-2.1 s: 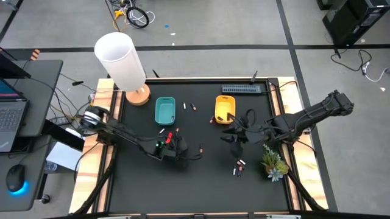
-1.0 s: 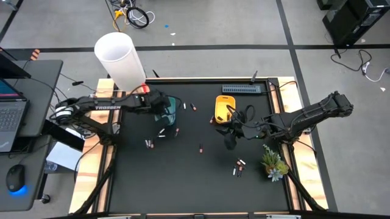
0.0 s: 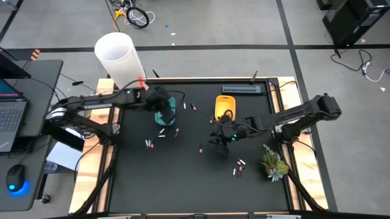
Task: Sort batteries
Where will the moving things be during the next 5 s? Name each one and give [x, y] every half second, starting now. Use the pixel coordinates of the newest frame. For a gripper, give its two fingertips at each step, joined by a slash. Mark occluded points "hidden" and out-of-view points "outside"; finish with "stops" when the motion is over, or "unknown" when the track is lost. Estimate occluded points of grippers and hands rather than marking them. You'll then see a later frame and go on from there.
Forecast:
left gripper: [166, 112]/[168, 110] [162, 112]/[164, 110] [162, 111]/[164, 109] [163, 113]/[165, 109] [163, 122]/[164, 117] [165, 137]/[163, 146] [176, 139]/[177, 149] [176, 136]/[181, 144] [174, 134]/[180, 139] [176, 133]/[178, 136] [178, 135]/[181, 138]

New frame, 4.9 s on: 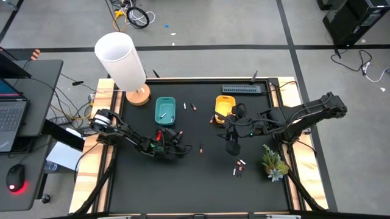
black and copper battery: [179, 134] [184, 139] [193, 133] [199, 130] hidden hidden [228, 116] stops
left gripper: [177, 134]/[180, 137] [182, 137]/[185, 141] [191, 133]/[194, 136] [203, 125]/[205, 129] [215, 118]/[216, 122] [227, 110]/[227, 115] [211, 118]/[211, 125] [192, 127]/[191, 135] [179, 134]/[176, 143] [177, 136]/[174, 145] [176, 136]/[173, 145]

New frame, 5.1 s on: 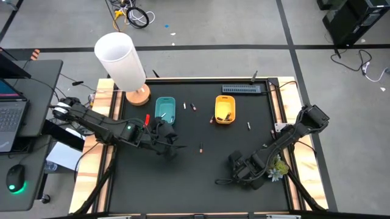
white battery: hidden hidden [226, 170] [211, 164] [196, 158] [185, 154] [175, 150] [172, 150] [172, 150] [171, 150] [175, 150]
left gripper: [176, 136]/[173, 145] [176, 136]/[173, 145] [176, 136]/[173, 145] [175, 138]/[172, 147] [173, 140]/[170, 149] [173, 143]/[169, 152] [172, 145]/[168, 154] stops

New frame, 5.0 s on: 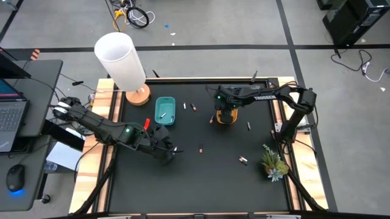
white battery: [175, 150] [177, 152] [181, 153] [184, 155] [187, 155] hidden hidden hidden hidden [163, 119] [163, 119]
left gripper: [172, 147]/[168, 155] [174, 148]/[169, 156] [176, 151]/[173, 160] [181, 152]/[185, 159] [187, 153]/[190, 158] [186, 153]/[189, 155] [180, 149]/[182, 151] [171, 128]/[171, 131] [170, 121]/[169, 125] [168, 114]/[168, 120] [167, 132]/[166, 139]

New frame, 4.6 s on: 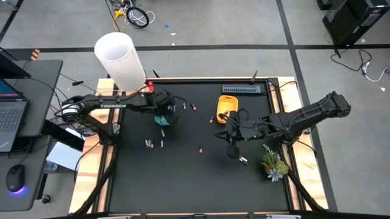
black and copper battery: [152, 144] hidden hidden hidden hidden hidden hidden [161, 142] stops
white battery: [149, 144] hidden hidden hidden hidden hidden hidden hidden hidden hidden [159, 144]
left gripper: [168, 113]/[168, 119] [167, 137]/[165, 144] [156, 142]/[153, 150] [154, 141]/[151, 149] [155, 142]/[152, 149] stops

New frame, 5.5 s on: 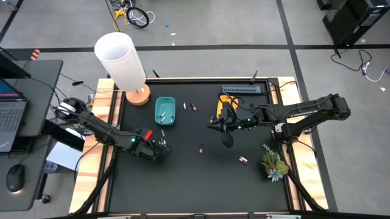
left gripper: [157, 144]/[155, 150] [156, 142]/[155, 149] [154, 137]/[159, 144] [154, 138]/[161, 143] [154, 139]/[161, 144] [153, 142]/[158, 146] [152, 143]/[157, 146] [151, 140]/[157, 145] stops

